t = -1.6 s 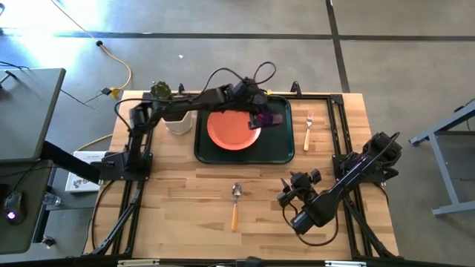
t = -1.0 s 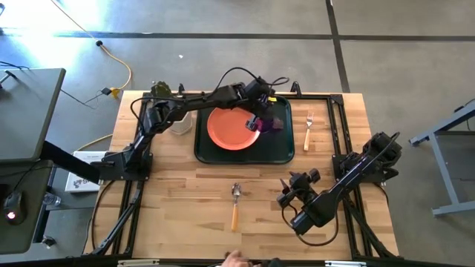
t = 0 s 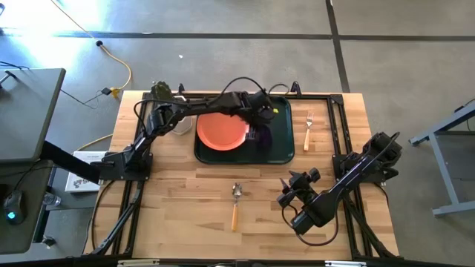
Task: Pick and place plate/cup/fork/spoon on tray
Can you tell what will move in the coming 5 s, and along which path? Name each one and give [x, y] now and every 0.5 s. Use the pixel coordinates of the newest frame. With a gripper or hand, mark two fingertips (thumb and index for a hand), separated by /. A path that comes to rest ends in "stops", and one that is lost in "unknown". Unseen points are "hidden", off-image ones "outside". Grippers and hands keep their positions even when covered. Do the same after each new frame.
dark purple cup: [262, 137] [264, 135] [267, 133] [268, 131] [268, 131] [268, 131] [268, 129] [268, 126] [268, 122] [268, 116] [268, 116]
robot's left gripper: [262, 126]/[262, 127] [263, 122]/[263, 125] [270, 110]/[270, 116] [268, 111]/[268, 116] [254, 156]/[254, 158] [259, 165]/[259, 165] [241, 155]/[241, 155] [236, 157]/[236, 157] [229, 146]/[229, 146] [227, 146]/[227, 146] [223, 146]/[223, 146]
robot's right gripper: [281, 178]/[289, 172] [281, 178]/[289, 172] [281, 178]/[289, 172] [285, 176]/[293, 171] [283, 175]/[291, 171] [273, 166]/[281, 161] [270, 153]/[274, 150] [265, 147]/[266, 146] [266, 136]/[267, 136] [264, 136]/[264, 136] [292, 140]/[296, 138]

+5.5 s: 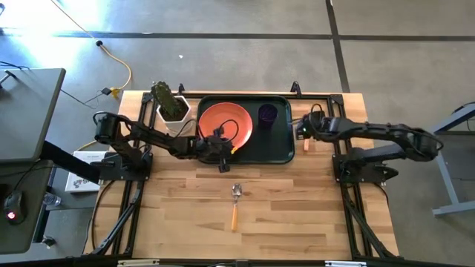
fork with peach handle: [308, 131] [309, 131] [302, 133] [293, 135] [284, 136] stops
robot's left gripper: [238, 149]/[238, 149] [231, 145]/[231, 145] [223, 143]/[223, 143] [223, 143]/[223, 143] [222, 143]/[222, 143] [221, 143]/[221, 143] [216, 137]/[216, 137] stops
robot's right gripper: [306, 130]/[315, 129] [306, 133]/[314, 132] [305, 136]/[306, 136] [291, 128]/[292, 128] [282, 135]/[284, 135] [280, 134]/[285, 135] [261, 157]/[267, 155] [240, 185]/[245, 180] [235, 190]/[240, 185] [237, 189]/[237, 189] [259, 169]/[259, 169]

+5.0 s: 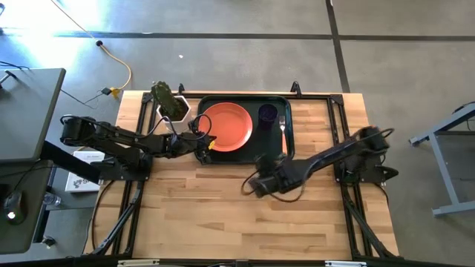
spoon with orange handle: hidden [289, 142] [282, 141] [277, 142] stops
robot's left gripper: [216, 137]/[216, 137] [216, 137]/[216, 137] [217, 136]/[217, 136] [218, 135]/[218, 135] [218, 135]/[218, 135] [218, 135]/[218, 135] [224, 144]/[224, 144] [209, 142]/[209, 142] [193, 127]/[193, 127] [190, 123]/[190, 123] [186, 128]/[186, 128]
robot's right gripper: [259, 169]/[259, 169] [294, 128]/[294, 128] [284, 124]/[284, 124] [282, 126]/[282, 126] [278, 129]/[278, 129] [276, 129]/[280, 129] [275, 131]/[280, 127] [280, 138]/[280, 135] [295, 135]/[295, 135] [303, 140]/[303, 140] [302, 149]/[302, 149]

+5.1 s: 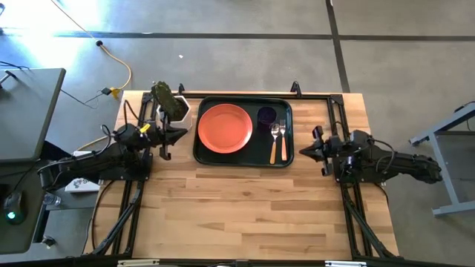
robot's left gripper: [188, 130]/[188, 130] [189, 137]/[189, 137] [189, 142]/[189, 142] [190, 150]/[190, 150] [189, 157]/[189, 157] stops

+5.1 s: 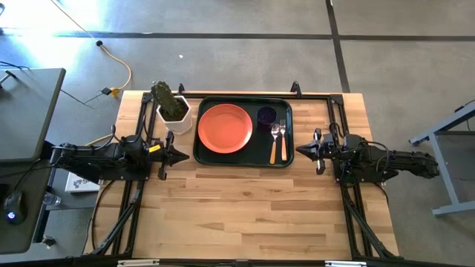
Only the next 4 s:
hand on the left: outside outside outside outside [0, 216]/[7, 205] [0, 210]/[5, 198] [0, 206]/[5, 193] [0, 203]/[7, 191] [0, 201]/[9, 189]

